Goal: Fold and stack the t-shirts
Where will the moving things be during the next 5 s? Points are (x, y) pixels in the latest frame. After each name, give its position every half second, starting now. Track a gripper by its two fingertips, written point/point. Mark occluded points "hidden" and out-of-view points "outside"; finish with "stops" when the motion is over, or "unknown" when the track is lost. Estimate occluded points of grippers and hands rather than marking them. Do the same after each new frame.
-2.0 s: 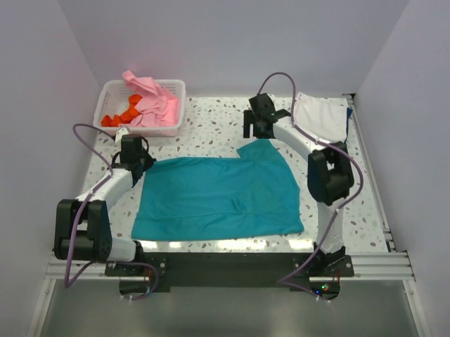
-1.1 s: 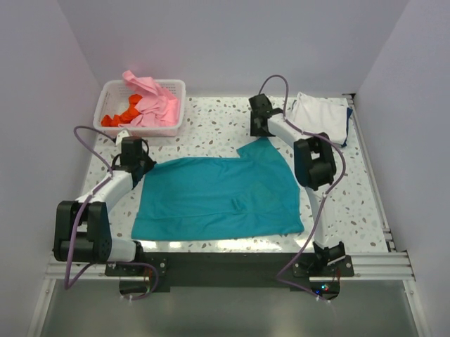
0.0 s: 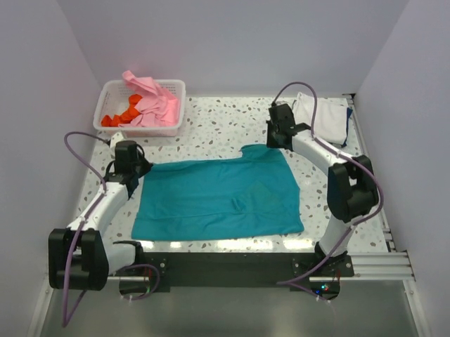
teal t-shirt: (222, 197) (221, 202) (219, 208) (219, 210) (218, 211) (218, 211) (218, 211) (219, 207) (224, 197) (230, 190) (235, 184)
robot's left gripper: (147, 163)/(147, 163) (141, 173)/(141, 173) (140, 183)/(140, 183) (140, 195)/(140, 195) (140, 201)/(140, 201) (126, 208)/(141, 187) (150, 196)/(167, 181) (154, 203)/(171, 188) (166, 202)/(184, 190) (188, 218)/(206, 207) (216, 237)/(238, 230)
robot's right gripper: (272, 144)/(272, 144) (279, 159)/(279, 159) (284, 176)/(284, 176) (284, 191)/(284, 191) (283, 208)/(284, 208) (270, 206)/(292, 209) (259, 197)/(280, 200) (256, 184)/(278, 188) (241, 149)/(261, 150) (228, 130)/(246, 131) (218, 123)/(234, 124)

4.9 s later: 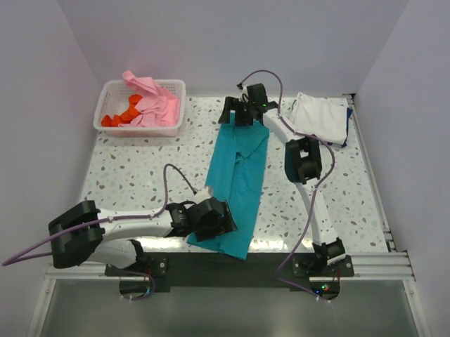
teal t-shirt: (235, 184) (234, 183) (234, 183) (234, 183) (233, 174) (234, 173) (234, 173) (234, 173) (234, 173) (233, 177) (233, 180)
robot's left gripper: (214, 236)/(236, 229) (217, 227)/(241, 222) (182, 208)/(205, 199) (179, 216)/(202, 210) (184, 220)/(207, 216) (190, 228)/(211, 224) (199, 231)/(205, 230) (203, 232)/(203, 232) (204, 233)/(204, 233) (204, 233)/(204, 233) (206, 243)/(206, 243)
robot's right gripper: (219, 123)/(235, 125) (219, 122)/(236, 122) (239, 144)/(260, 143) (239, 185)/(261, 182) (237, 169)/(259, 167) (243, 167)/(265, 166) (257, 187)/(280, 188) (252, 214)/(275, 211) (252, 241)/(267, 236) (254, 240)/(258, 239) (259, 251)/(260, 251)

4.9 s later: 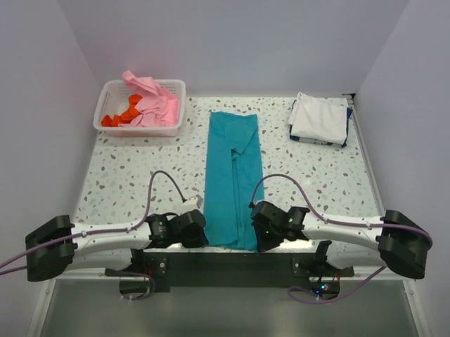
teal t-shirt: (233, 181) (233, 176) (234, 168) (234, 161) (234, 158) (234, 157) (234, 157) stops
robot's left gripper: (207, 242)/(207, 242) (205, 236)/(205, 236) (210, 205)/(211, 205) (210, 176)/(210, 176) (210, 163)/(210, 163) (210, 159)/(210, 159) (211, 159)/(211, 159) (203, 159)/(221, 157) (190, 156)/(213, 153) (170, 190)/(192, 184) (171, 198)/(193, 192)
robot's right gripper: (259, 250)/(259, 250) (257, 238)/(258, 238) (253, 209)/(254, 208) (252, 180)/(252, 180) (256, 168)/(256, 168) (257, 164)/(258, 164) (256, 163)/(256, 163) (250, 160)/(260, 159) (241, 159)/(262, 157) (215, 182)/(231, 178) (213, 167)/(229, 164)

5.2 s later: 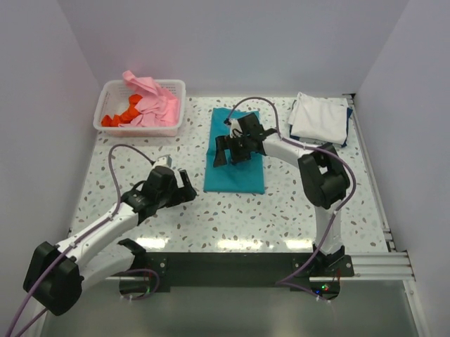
teal t-shirt: (235, 152) (235, 152) (235, 152) (235, 152) (235, 152) (235, 152) (236, 165) (238, 185) (235, 194) (233, 197) (231, 197)
robot's left gripper: (173, 199)/(195, 193) (187, 197)/(206, 192) (201, 191)/(207, 189) (206, 188)/(206, 188) (205, 189)/(205, 189) (205, 189)/(205, 189) (200, 199)/(200, 199) (195, 209)/(195, 209) (185, 198)/(185, 198) (184, 191)/(184, 191) (190, 179)/(190, 179)
robot's right gripper: (214, 165)/(231, 162) (248, 164)/(268, 166) (258, 174)/(279, 176) (258, 181)/(279, 183) (258, 194)/(270, 195) (260, 191)/(263, 192) (262, 207)/(262, 207) (265, 228)/(265, 228) (265, 230)/(265, 230) (264, 229)/(264, 229) (263, 219)/(263, 219)

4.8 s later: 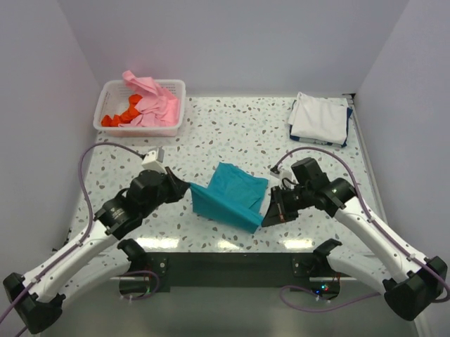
teal t-shirt: (231, 198) (231, 195) (231, 193) (232, 192) (233, 189) (234, 187) (234, 187) (236, 186) stops
robot's left gripper: (188, 184)/(188, 184) (193, 171)/(193, 171) (198, 162)/(198, 162) (206, 158)/(206, 158) (209, 157)/(209, 157) (200, 155)/(222, 151) (213, 169)/(234, 168) (218, 182)/(238, 182) (215, 189)/(236, 189) (211, 175)/(232, 173) (210, 172)/(231, 170)
robot's right gripper: (263, 224)/(263, 224) (262, 208)/(262, 208) (264, 197)/(264, 197) (266, 185)/(266, 185) (267, 180)/(267, 180) (261, 164)/(279, 171) (244, 171)/(261, 175) (245, 171)/(264, 177) (246, 165)/(265, 168) (246, 180)/(263, 185) (251, 182)/(270, 185)

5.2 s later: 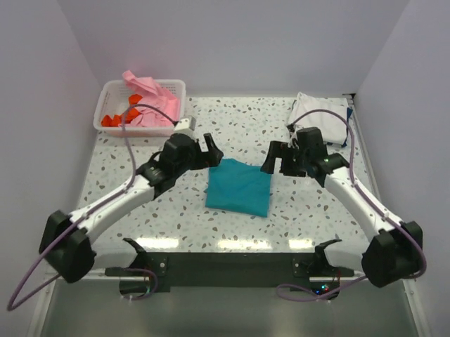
teal t-shirt: (238, 187) (238, 187) (238, 187) (236, 183) (241, 166) (263, 140) (289, 120) (296, 113) (299, 108) (300, 107) (308, 109)
robot's left gripper: (200, 156)/(222, 154) (163, 179)/(187, 172) (161, 186)/(184, 178) (160, 188)/(183, 179) (155, 191)/(178, 182) (150, 193)/(174, 182) stops
robot's right gripper: (262, 169)/(283, 172) (264, 184)/(285, 188) (258, 192)/(273, 194) (256, 189)/(258, 190) (261, 162)/(261, 162) (278, 131)/(278, 131) (300, 107)/(300, 107) (307, 99)/(308, 99) (309, 93)/(309, 93) (313, 95)/(313, 95) (323, 96)/(323, 96)

